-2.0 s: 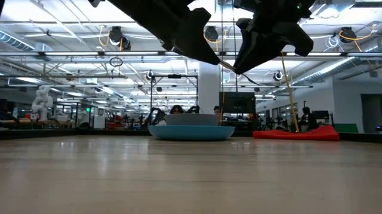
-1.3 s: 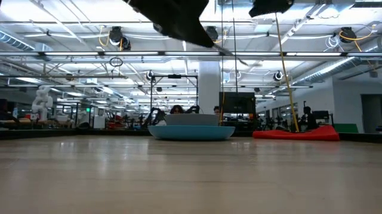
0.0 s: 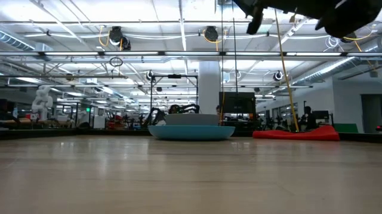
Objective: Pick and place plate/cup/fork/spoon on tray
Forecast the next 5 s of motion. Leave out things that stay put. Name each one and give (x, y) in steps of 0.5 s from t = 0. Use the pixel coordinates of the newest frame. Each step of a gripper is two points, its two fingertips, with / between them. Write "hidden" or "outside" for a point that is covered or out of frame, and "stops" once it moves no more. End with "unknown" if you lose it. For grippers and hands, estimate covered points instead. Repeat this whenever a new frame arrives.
metal fork with grey handle: hidden hidden hidden (197, 1) (213, 9) (212, 15) (210, 21) (209, 26) (209, 27) (209, 26) (205, 19)
robot's left gripper: outside outside outside outside outside (198, 13)/(211, 13) (203, 32)/(213, 35) (202, 30)/(209, 32) (205, 32)/(207, 33) (206, 33)/(208, 33) (206, 29)/(208, 29)
robot's right gripper: outside outside outside outside (215, 7)/(215, 8) (214, 18)/(214, 18) (214, 19)/(214, 19) (214, 20)/(214, 20) (214, 21)/(214, 21) (213, 20)/(213, 20) (213, 16)/(214, 22)

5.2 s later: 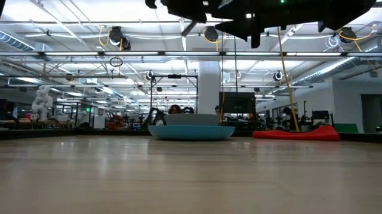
metal fork with grey handle: (202, 15) (178, 15) (155, 50) (137, 80) (131, 98) (131, 109) (133, 120) (136, 130) (138, 134) stops
robot's left gripper: (201, 21)/(203, 22) (178, 24)/(179, 24) (151, 60)/(153, 60) (131, 89)/(133, 89) (131, 107)/(133, 107) (131, 114)/(133, 114) (131, 123)/(132, 123) (133, 135)/(135, 135) stops
robot's right gripper: (213, 17)/(217, 28) (233, 31)/(234, 40) (245, 45)/(241, 45) (244, 45)/(241, 45) stops

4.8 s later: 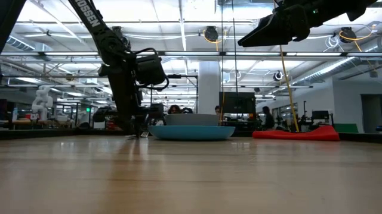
robot's left gripper: (133, 137)/(138, 137) (134, 134)/(143, 134) (131, 122)/(140, 122) (120, 123)/(124, 123) (123, 130)/(125, 130) (122, 134)/(125, 134) (124, 137)/(127, 137) (122, 133)/(125, 133) (112, 105)/(115, 105) (88, 87)/(91, 87) (55, 73)/(58, 72)

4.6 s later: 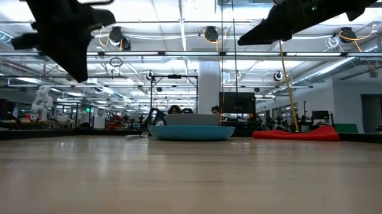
robot's left gripper: (84, 81)/(87, 81) (40, 75)/(43, 75) outside outside outside outside outside outside outside outside outside
robot's right gripper: (241, 39)/(240, 42) (244, 45)/(243, 50) stops

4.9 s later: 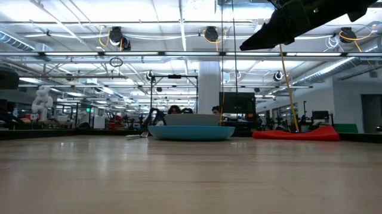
metal spoon with yellow handle: hidden hidden (4, 139) (4, 139) (6, 140) (6, 141) (8, 142) (11, 138) (15, 120) (53, 86) (104, 56)
robot's left gripper: outside outside outside outside outside outside outside outside (8, 123)/(14, 123) (73, 84)/(77, 83) (116, 54)/(119, 53)
robot's right gripper: (244, 44)/(242, 47) (244, 44)/(242, 47) (244, 44)/(242, 47) (244, 44)/(242, 47) (244, 44)/(242, 47) (244, 44)/(242, 47) (244, 44)/(242, 47) (244, 44)/(242, 47) (237, 26)/(237, 38) (217, 21)/(215, 41) (190, 17)/(190, 45)

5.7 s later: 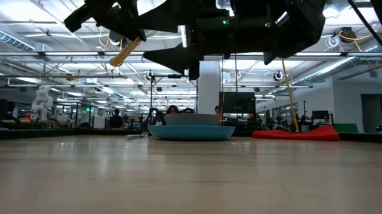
metal spoon with yellow handle: (137, 42) (143, 26) (156, 11) (157, 14) (163, 18) (185, 27) (229, 46) (246, 58) (247, 59) stops
robot's left gripper: (142, 43)/(145, 41) (151, 24)/(154, 22) (164, 9)/(167, 6) (165, 8)/(168, 5) (165, 5)/(168, 3) outside outside outside/(221, 11) (241, 37)/(238, 63) (248, 57)/(243, 74) (248, 64)/(246, 69)
robot's right gripper: (138, 27)/(149, 56) (138, 29)/(149, 55) (140, 20)/(146, 42) (142, 30)/(144, 35) (144, 42)/(145, 43) (195, 62)/(195, 63) (260, 81)/(260, 82) (283, 79)/(282, 81) (283, 74)/(283, 76) (282, 70)/(281, 72) (283, 69)/(283, 71)

